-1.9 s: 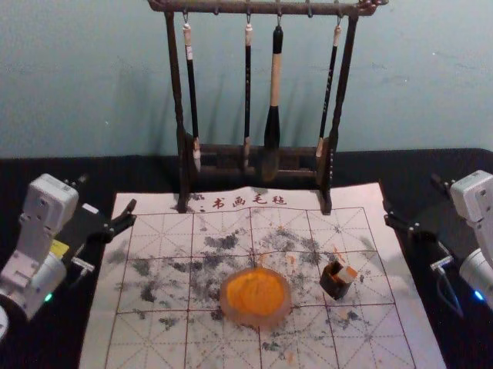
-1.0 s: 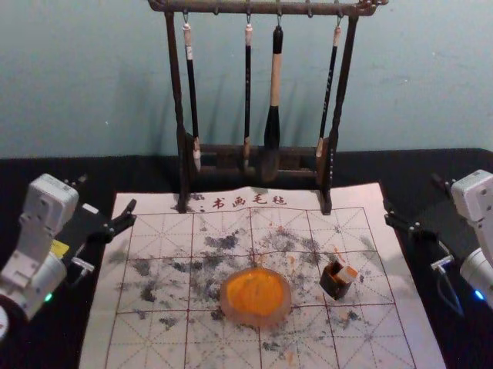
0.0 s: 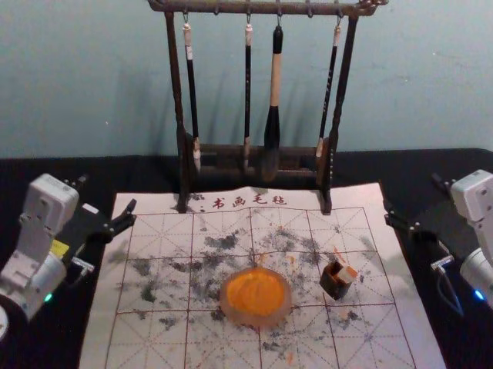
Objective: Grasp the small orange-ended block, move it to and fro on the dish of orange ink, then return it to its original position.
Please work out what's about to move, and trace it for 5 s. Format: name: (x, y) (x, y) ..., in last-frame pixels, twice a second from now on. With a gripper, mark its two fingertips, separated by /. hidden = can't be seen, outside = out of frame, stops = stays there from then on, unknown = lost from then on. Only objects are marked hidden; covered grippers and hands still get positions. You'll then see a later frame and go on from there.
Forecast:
robot's right gripper: (388, 200)/(433, 176) (393, 192)/(438, 168) (385, 216)/(428, 185) (362, 264)/(397, 226) (346, 283)/(377, 246) (340, 284)/(369, 249) (336, 287)/(365, 251) (337, 287)/(365, 251) (341, 280)/(360, 256) (350, 272)/(355, 265) (351, 271)/(355, 267)

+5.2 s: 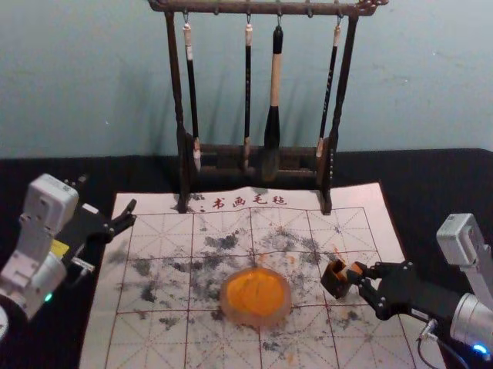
small orange-ended block: (345, 275) (347, 273) (348, 270) (340, 259) (333, 247) (315, 258) (295, 275) (274, 291) (265, 298) (260, 295) (263, 287)
robot's right gripper: (351, 271)/(355, 267) (352, 269)/(355, 265) (355, 264)/(359, 260) (364, 245)/(368, 241) (347, 236)/(350, 232) (312, 256)/(315, 251) (290, 276)/(292, 270) (281, 290)/(282, 284) (271, 295)/(272, 289) (264, 293)/(265, 287) (264, 284)/(265, 278)

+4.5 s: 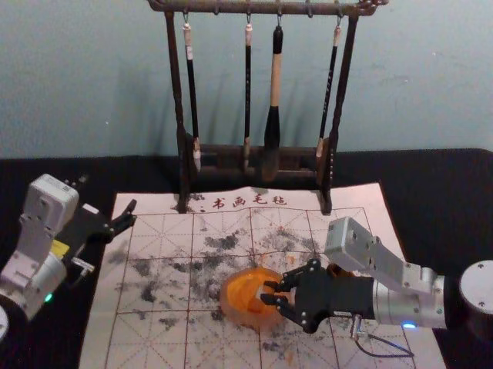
small orange-ended block: (260, 295) (263, 287) (267, 278) (272, 287) (264, 296) (258, 290) (265, 284) (278, 282) (276, 292) (267, 293) (269, 280)
robot's right gripper: (264, 293)/(265, 287) (264, 284)/(265, 278) (272, 275)/(273, 270) (276, 284)/(278, 278) (267, 294)/(269, 288) (259, 290)/(261, 284) (265, 276)/(267, 270) (282, 277)/(284, 271) (282, 290)/(283, 283) (270, 293)/(270, 286) (274, 278)/(275, 272)

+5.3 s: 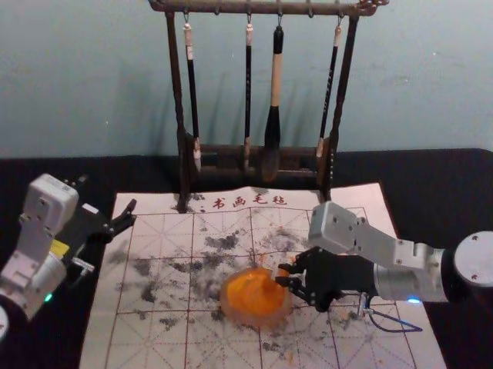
small orange-ended block: (274, 278) (276, 292) (265, 298) (262, 288) (264, 288) (270, 294) (275, 291) (284, 274) (300, 256) (338, 241) (349, 254)
robot's right gripper: (279, 277)/(281, 271) (280, 290)/(281, 283) (268, 295)/(269, 289) (261, 290)/(262, 283) (271, 278)/(272, 272) (279, 288)/(280, 282) (269, 300)/(270, 293) (271, 284)/(272, 277) (306, 248)/(308, 242) (346, 236)/(349, 231) (355, 252)/(358, 247)

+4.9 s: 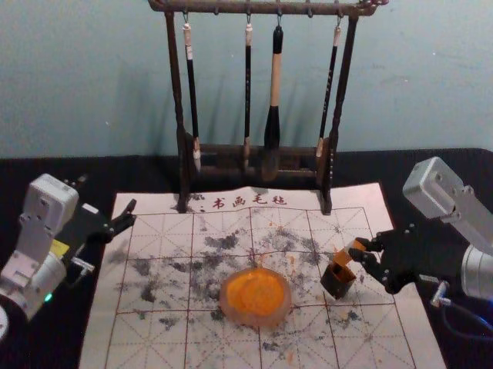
small orange-ended block: (349, 253) (350, 260) (350, 266) (349, 268) (346, 271) (344, 274) (341, 276) stops
robot's right gripper: (354, 249)/(357, 243) (356, 259)/(359, 254) (356, 262)/(359, 257) (355, 264)/(357, 259) (352, 267)/(354, 262) (346, 271)/(348, 266) (342, 275)/(345, 270) (341, 276)/(343, 271) (341, 276)/(344, 271) (338, 283)/(345, 269) (332, 291)/(349, 259)

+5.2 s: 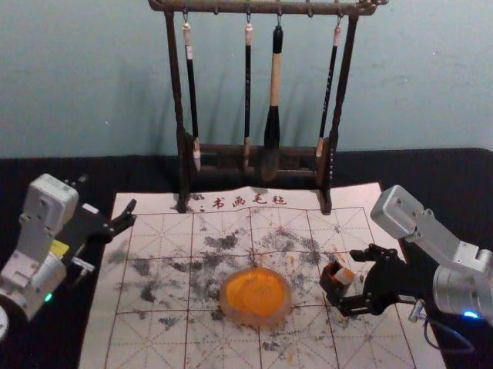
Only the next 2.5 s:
robot's right gripper: (330, 295)/(352, 255) (330, 295)/(352, 252) (343, 239)/(375, 202) (379, 222)/(419, 194) (391, 237)/(434, 214) (390, 237)/(433, 214)

